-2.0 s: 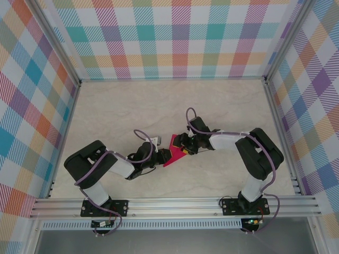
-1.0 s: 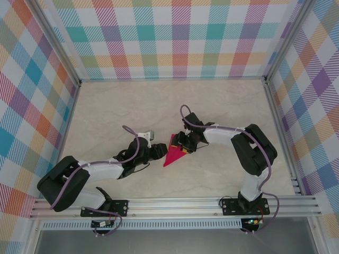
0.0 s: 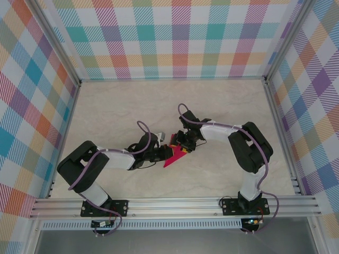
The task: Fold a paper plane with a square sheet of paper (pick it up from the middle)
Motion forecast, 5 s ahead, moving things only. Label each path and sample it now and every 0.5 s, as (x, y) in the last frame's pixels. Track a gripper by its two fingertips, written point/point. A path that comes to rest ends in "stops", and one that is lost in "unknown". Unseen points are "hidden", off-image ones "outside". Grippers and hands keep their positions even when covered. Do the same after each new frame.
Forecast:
robot's left gripper: (172, 153)/(173, 152) (172, 153)/(173, 153) (170, 145)/(170, 145) (171, 149)/(171, 149) (172, 149)/(172, 149) stops
robot's right gripper: (174, 146)/(182, 150) (175, 147)/(182, 150) (175, 147)/(182, 150) (176, 147)/(182, 150) (177, 147)/(182, 150) (178, 148)/(182, 150) (179, 149)/(183, 151) (178, 147)/(182, 150) (179, 144)/(180, 145) (176, 149)/(177, 149) (181, 144)/(181, 145)

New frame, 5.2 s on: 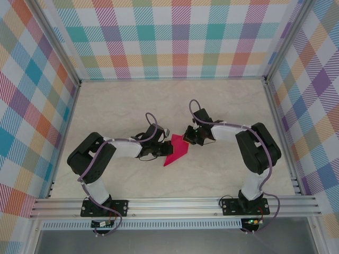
robot's left gripper: (172, 151)/(172, 151) (172, 151)/(172, 151) (172, 151)/(172, 151) (172, 151)/(172, 151) (172, 151)/(172, 151) (170, 152)/(171, 151) (175, 148)/(176, 148) (174, 154)/(175, 154) (172, 157)/(173, 156) (172, 158)/(173, 157) (170, 160)/(172, 160)
robot's right gripper: (184, 140)/(184, 140) (177, 144)/(177, 144) (182, 139)/(182, 139) (192, 125)/(192, 125) (176, 143)/(177, 143) (177, 146)/(177, 146) stops

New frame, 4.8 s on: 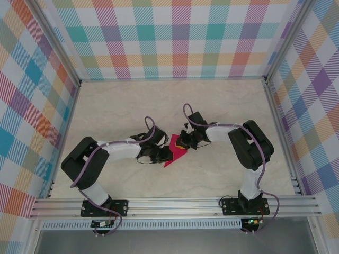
robot's left gripper: (170, 160)/(172, 160) (170, 161)/(171, 161) (170, 160)/(171, 160) (168, 163)/(169, 163) (168, 163)/(168, 163) (166, 165)/(166, 165) (161, 165)/(161, 165) (168, 159)/(168, 159) (166, 163)/(166, 163) stops
robot's right gripper: (177, 146)/(177, 146) (177, 146)/(177, 146) (176, 146)/(177, 146) (176, 146)/(177, 146) (176, 146)/(176, 146) (176, 146)/(176, 146) (176, 146)/(176, 146) (176, 146)/(176, 146) (176, 146)/(176, 146) (174, 144)/(175, 144) (169, 156)/(169, 156)

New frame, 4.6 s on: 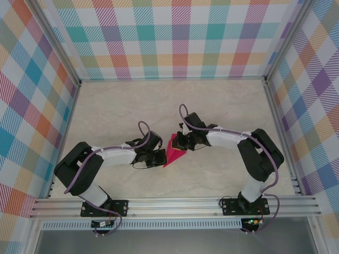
robot's left gripper: (166, 163)/(166, 163) (166, 163)/(166, 163) (166, 163)/(166, 163) (166, 163)/(166, 163) (166, 163)/(166, 163) (166, 163)/(166, 163) (166, 163)/(166, 163) (166, 163)/(166, 163) (166, 163)/(166, 163) (166, 163)/(166, 163) (165, 155)/(169, 154)
robot's right gripper: (172, 147)/(173, 147) (169, 157)/(169, 157) (171, 155)/(171, 155) (179, 144)/(179, 144) (187, 135)/(187, 135) (184, 133)/(184, 133) (171, 153)/(171, 153) (169, 158)/(169, 158) (170, 155)/(170, 155) (184, 139)/(184, 139) (186, 133)/(192, 137)

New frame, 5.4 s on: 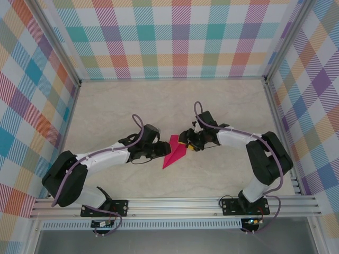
red folded paper: (176, 149) (176, 149) (176, 148) (172, 135) (169, 128) (168, 127) (151, 128) (132, 129) (146, 137) (151, 140) (151, 140)
robot's left gripper: (163, 152)/(169, 150) (157, 153)/(167, 148) (155, 155)/(166, 146) (156, 148)/(165, 137) (164, 136)/(168, 128) (164, 131)/(166, 129) (159, 134)/(159, 133) (131, 131)/(132, 131) (145, 137)/(147, 137) (155, 140)/(167, 142) (128, 139)/(145, 133)
robot's right gripper: (179, 142)/(186, 146) (173, 145)/(178, 148) (171, 144)/(173, 145) (173, 132)/(173, 132) (169, 122)/(169, 122) (168, 124)/(168, 124) (175, 122)/(182, 127) (189, 128)/(201, 134) (195, 134)/(207, 141) (198, 134)/(210, 141) (168, 139)/(177, 139)

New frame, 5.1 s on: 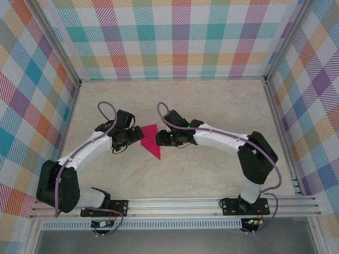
red folded paper: (151, 140) (151, 141) (156, 143) (162, 146) (164, 147) (165, 147) (165, 146) (164, 146) (164, 146) (165, 146) (166, 143)
robot's left gripper: (123, 144)/(139, 136) (119, 149)/(134, 137) (123, 149)/(137, 137) (130, 149)/(143, 138) (137, 149)/(149, 139) (143, 150)/(153, 142) (153, 152)/(159, 147) (156, 155)/(161, 150) (159, 152)/(161, 150) (161, 151)/(161, 150) (163, 146)/(163, 146)
robot's right gripper: (159, 141)/(166, 141) (148, 144)/(155, 144) (151, 147)/(157, 147) (161, 151)/(167, 151) (163, 148)/(168, 148) (168, 149)/(173, 150) (168, 149)/(173, 150) (169, 148)/(173, 149) (169, 148)/(173, 149) (171, 144)/(180, 144) (168, 156)/(175, 150)

